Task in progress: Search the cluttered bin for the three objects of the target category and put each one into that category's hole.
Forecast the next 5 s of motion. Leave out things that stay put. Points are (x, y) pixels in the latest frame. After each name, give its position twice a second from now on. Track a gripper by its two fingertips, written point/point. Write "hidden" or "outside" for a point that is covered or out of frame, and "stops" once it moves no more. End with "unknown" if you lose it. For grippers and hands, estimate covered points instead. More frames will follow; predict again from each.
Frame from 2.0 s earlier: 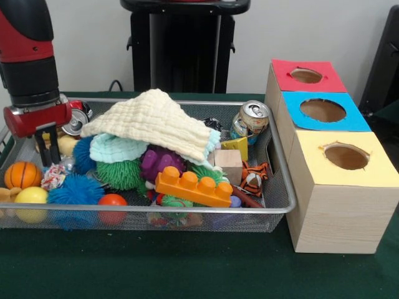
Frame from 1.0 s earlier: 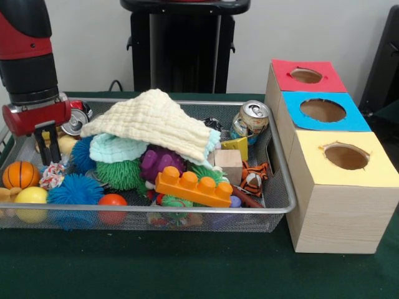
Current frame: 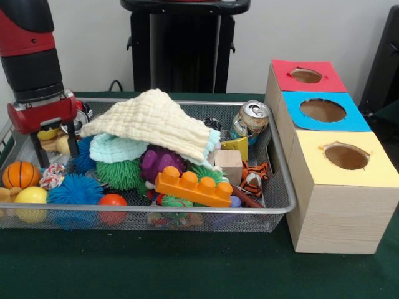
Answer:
crushed clear plastic bottle: (60, 165) (60, 165) (60, 165) (60, 166) (58, 164) (55, 159) stops
multicolored rope toy: (52, 177) (52, 179) (53, 183) (52, 184) (48, 182) (42, 177) (42, 177) (44, 177) (43, 178) (42, 178) (44, 175)
gripper: (71, 159)/(49, 168) (73, 164)/(51, 172) (76, 177)/(55, 184) (71, 183)/(52, 190) (64, 178)/(45, 185) (59, 171)/(39, 177) (59, 170)/(39, 176) (61, 172)/(41, 178) (61, 174)/(40, 180) (61, 173)/(40, 179) (62, 170)/(41, 175)

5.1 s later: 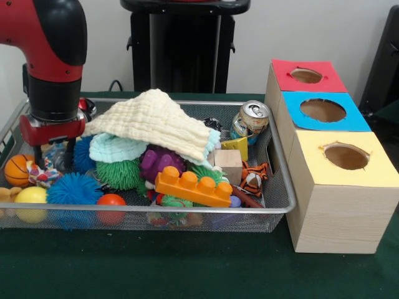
crushed clear plastic bottle: (57, 158) (59, 153) (60, 156) (58, 154) (54, 150) (59, 146) (62, 143) (63, 141) (63, 138) stops
small orange basketball: (22, 171) (23, 168) (23, 170) (21, 167) (19, 162) (24, 161) (28, 160) (28, 158) (27, 162) stops
multicolored rope toy: (44, 174) (47, 170) (46, 173) (46, 169) (43, 161) (50, 158) (55, 157) (55, 154) stops
gripper: (62, 169)/(41, 175) (64, 163)/(44, 168) (64, 171)/(43, 174) (62, 168)/(40, 171) (56, 159)/(33, 159) (60, 154)/(38, 154) (69, 157)/(48, 158) (69, 156)/(47, 156) (58, 133)/(36, 132) (44, 120)/(20, 118) (40, 122)/(17, 120)

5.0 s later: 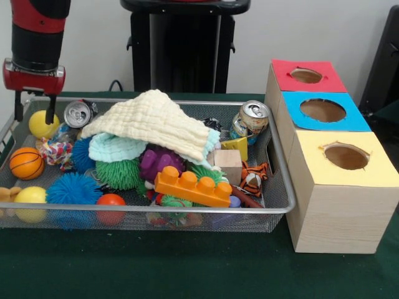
crushed clear plastic bottle: (64, 137) (64, 138) (65, 138) (66, 137) (65, 135) (65, 135) (66, 136) (65, 137) (63, 138) (58, 139) (55, 140)
crushed red soda can: (80, 113) (81, 113) (82, 112) (84, 111) (83, 111) (83, 111) (78, 115) (74, 118) (74, 117) (75, 118) (74, 121)
gripper: (40, 122)/(18, 120) (48, 132)/(26, 131) (57, 135)/(35, 135) (61, 134)/(39, 135) (68, 129)/(45, 130) (71, 126)/(48, 127) (75, 129)/(53, 130) (82, 137)/(61, 139) (82, 142)/(61, 144) (79, 143)/(58, 144) (72, 139)/(51, 139)

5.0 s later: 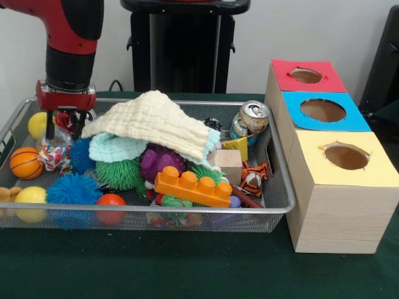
crushed clear plastic bottle: (55, 140) (51, 141) (46, 142) (41, 144) (41, 145) (47, 147) stops
small orange basketball: (27, 163) (27, 163) (27, 164) (26, 164) (25, 166) (23, 170) (22, 173) stops
multicolored rope toy: (54, 158) (54, 158) (54, 158) (54, 159) (54, 159) (54, 162) (54, 165) (55, 170) stops
gripper: (71, 138)/(50, 139) (57, 131)/(36, 131) (51, 132)/(30, 131) (42, 137)/(20, 136) (44, 141)/(23, 141) (52, 145)/(31, 146) (63, 152)/(42, 153) (56, 153)/(56, 153) (65, 148)/(65, 148) (74, 145)/(55, 147) (71, 143)/(52, 145)

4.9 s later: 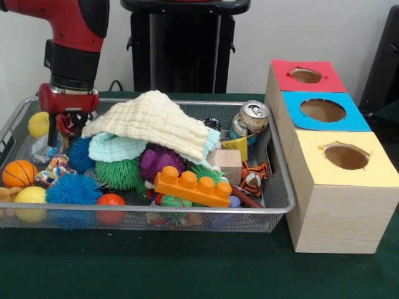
crushed clear plastic bottle: (47, 149) (47, 148) (47, 148) (47, 148) (45, 149) (46, 150) (49, 152) (51, 153) (47, 150) (28, 130) (23, 103)
gripper: (72, 144)/(53, 146) (67, 139)/(49, 140) (60, 134)/(41, 136) (58, 136)/(40, 136) (52, 137)/(33, 137) (51, 145)/(32, 146) (55, 149)/(37, 149) (51, 149)/(44, 150) (49, 148)/(42, 148) (27, 123)/(19, 122) (26, 97)/(18, 96)

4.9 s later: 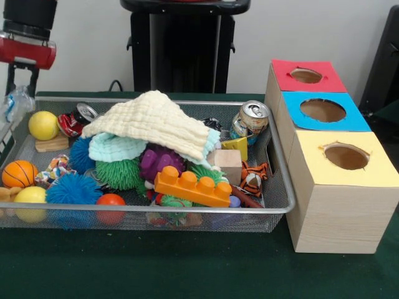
crushed clear plastic bottle: (15, 108) (56, 82) (92, 50) (135, 29) (204, 31) (236, 32) (246, 36) (282, 44) (299, 49) (310, 69) (319, 92)
gripper: (21, 102)/(12, 101) (60, 79)/(51, 79) (98, 47)/(89, 47) (127, 24)/(118, 23) (200, 31)/(193, 31) (230, 32)/(223, 32) (241, 37)/(235, 38) (272, 45)/(265, 46) (289, 50)/(282, 51) (301, 71)/(294, 72) (310, 94)/(303, 96)

